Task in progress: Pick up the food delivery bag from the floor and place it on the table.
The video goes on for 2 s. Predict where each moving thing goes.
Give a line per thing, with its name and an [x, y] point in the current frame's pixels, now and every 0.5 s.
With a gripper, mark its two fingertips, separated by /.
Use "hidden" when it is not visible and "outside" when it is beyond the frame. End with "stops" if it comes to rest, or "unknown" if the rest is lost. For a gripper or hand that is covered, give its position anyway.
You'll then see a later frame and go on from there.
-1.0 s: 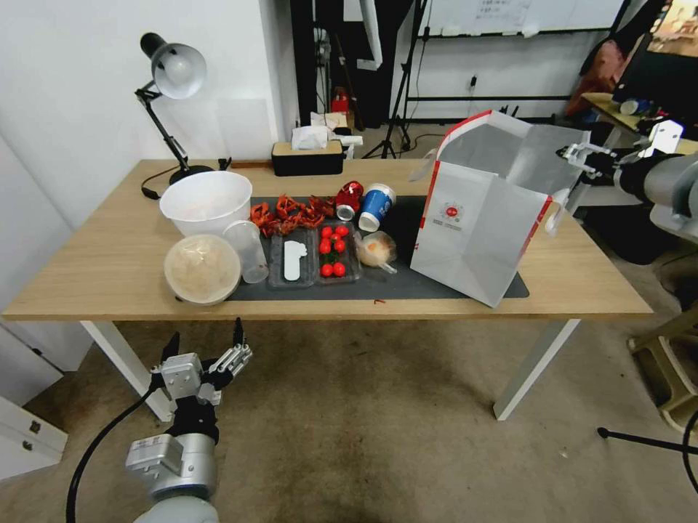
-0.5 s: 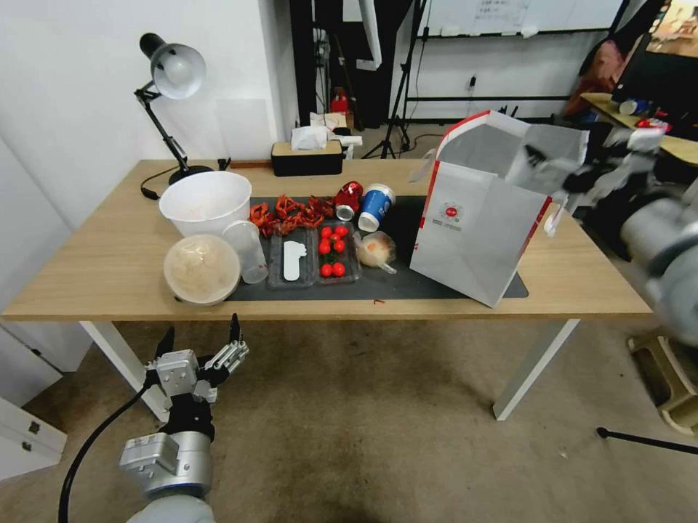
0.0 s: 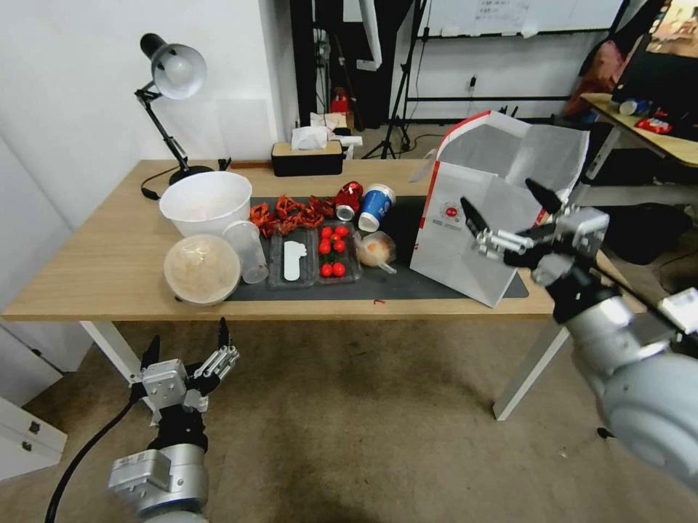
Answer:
robot's left gripper: [160, 335]/[224, 318] [167, 339]/[229, 323] [182, 347]/[242, 334] stops
robot's right gripper: [527, 181]/[465, 199] [548, 284]/[484, 291] [541, 331]/[479, 334] [533, 335]/[472, 338] [531, 334]/[470, 338]

